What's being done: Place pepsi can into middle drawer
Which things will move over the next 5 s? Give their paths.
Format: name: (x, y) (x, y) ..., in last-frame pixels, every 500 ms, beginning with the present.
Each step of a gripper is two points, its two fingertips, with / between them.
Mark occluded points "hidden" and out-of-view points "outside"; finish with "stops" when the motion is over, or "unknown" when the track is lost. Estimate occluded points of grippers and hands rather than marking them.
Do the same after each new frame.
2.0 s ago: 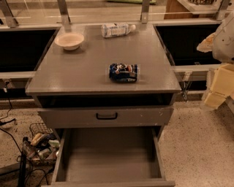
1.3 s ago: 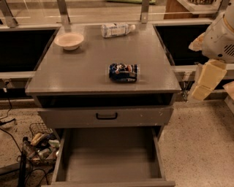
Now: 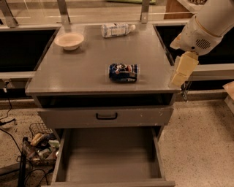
robot gripper with yellow fingers: (174, 86)/(171, 46) (174, 84)/(172, 43) (175, 83)/(174, 41) (165, 77)/(162, 36) (161, 75)/(158, 34) (150, 72)/(146, 35) (139, 73)/(136, 39) (136, 76)/(133, 43) (133, 79)/(131, 46) (128, 78)/(126, 48) (127, 80)/(125, 51)

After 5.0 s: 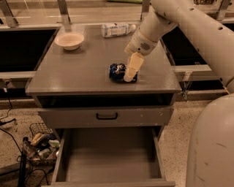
blue pepsi can: (124, 73) (124, 73) (124, 73) (124, 73) (124, 72) (123, 72) (123, 70) (129, 66) (135, 66) (144, 77) (148, 93)
robot gripper with yellow fingers: (127, 80)/(125, 51) (126, 80)/(124, 56) (124, 80)/(123, 60) (123, 80)/(123, 63) (123, 78)/(123, 64) (122, 77)/(123, 63) (122, 75)/(123, 61) (128, 72)/(129, 56) (134, 74)/(135, 55) (142, 85)/(143, 65) (146, 101)/(147, 81)

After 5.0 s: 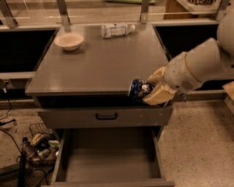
blue pepsi can: (148, 93) (145, 101) (144, 106) (143, 114) (141, 121) (140, 123) (137, 127) (130, 136) (128, 138) (127, 141) (126, 143)
robot gripper with yellow fingers: (146, 101)/(147, 81) (142, 108)/(144, 89) (141, 113)/(143, 94) (139, 120)/(143, 102) (138, 128)/(141, 110) (137, 129)/(140, 112) (133, 133)/(137, 117) (127, 142)/(130, 126) (125, 144)/(129, 129) (124, 146)/(127, 131) (122, 149)/(126, 134)

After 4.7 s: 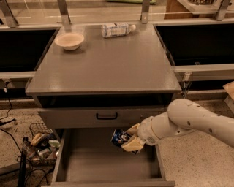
blue pepsi can: (127, 141) (126, 144) (123, 148) (121, 153) (119, 155) (119, 155) (119, 155) (119, 155) (121, 154) (120, 156) (119, 158)
robot gripper with yellow fingers: (123, 147)/(127, 132) (122, 149)/(126, 134) (120, 154)/(124, 139) (118, 159)/(121, 144) (116, 160)/(120, 146) (116, 160)/(120, 146) (116, 160)/(120, 146) (116, 160)/(121, 146) (117, 158)/(122, 146) (117, 160)/(122, 148) (116, 162)/(121, 150)

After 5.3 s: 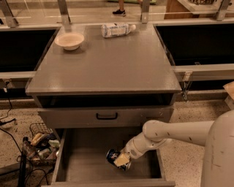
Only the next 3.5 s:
blue pepsi can: (118, 160) (119, 162) (119, 163) stops
robot gripper with yellow fingers: (115, 164)/(120, 151) (116, 166)/(121, 154) (116, 167)/(121, 155) (116, 167)/(121, 155) (116, 167)/(121, 155) stops

